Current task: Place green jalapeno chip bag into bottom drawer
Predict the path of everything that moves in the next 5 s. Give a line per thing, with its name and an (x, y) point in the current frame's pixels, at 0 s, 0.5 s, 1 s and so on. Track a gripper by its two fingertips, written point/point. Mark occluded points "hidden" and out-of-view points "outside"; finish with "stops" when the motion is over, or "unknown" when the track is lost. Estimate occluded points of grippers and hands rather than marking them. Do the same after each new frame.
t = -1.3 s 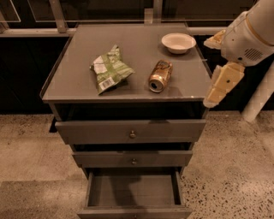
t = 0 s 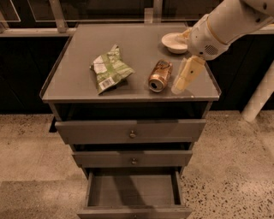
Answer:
green jalapeno chip bag: (110, 70) (110, 70) (110, 70) (110, 70) (110, 70) (110, 70) (109, 70) (106, 71) (104, 71) (102, 69) (101, 70)
robot gripper: (176, 91)/(176, 39) (162, 79)/(161, 30) (149, 73)/(149, 27) (140, 71)/(142, 27) (130, 73)/(134, 31) (119, 76)/(123, 37) (113, 80)/(116, 45) (109, 82)/(111, 52) (106, 80)/(108, 56) (104, 77)/(107, 62) (104, 77)/(106, 64)

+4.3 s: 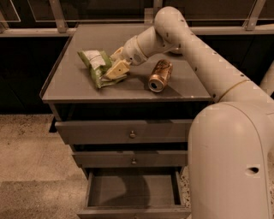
green jalapeno chip bag: (102, 69) (101, 69) (100, 71) (102, 74) (106, 74) (106, 81) (108, 84) (111, 98) (117, 115) (122, 121) (123, 121)
robot gripper: (104, 77)/(107, 61) (104, 77)/(107, 63) (103, 79)/(105, 65) (106, 79)/(108, 66) (110, 79)/(112, 65) (110, 86)/(112, 72) (112, 89)/(114, 75) (115, 104)/(118, 89) (121, 123)/(125, 106) (126, 127)/(130, 111) (127, 128)/(131, 112)

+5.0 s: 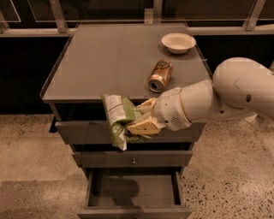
green jalapeno chip bag: (123, 121) (132, 137) (143, 153) (144, 156) (143, 166) (145, 174) (146, 177) (153, 183) (161, 188) stops
robot gripper: (127, 128)/(131, 112) (137, 145)/(141, 127) (149, 164)/(152, 145) (149, 169)/(153, 150) (148, 179)/(152, 162) (148, 186)/(153, 172) (149, 190)/(154, 176) (155, 194)/(160, 183) (161, 197)/(166, 188) stops

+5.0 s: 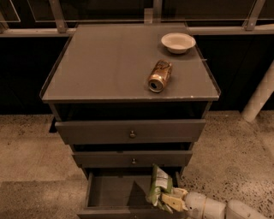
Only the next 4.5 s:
green jalapeno chip bag: (161, 189) (157, 186) (152, 183) (149, 181) (149, 182) (148, 183) (149, 184) (147, 187) (146, 188) (145, 189)
robot gripper: (161, 196)/(167, 189) (157, 192)/(162, 186) (152, 188)/(157, 183) (149, 186)/(154, 181) (149, 187)/(153, 182) (148, 187)/(153, 183) (149, 188)/(154, 183) (147, 190)/(151, 186) (146, 191)/(150, 187) (145, 192)/(149, 188)

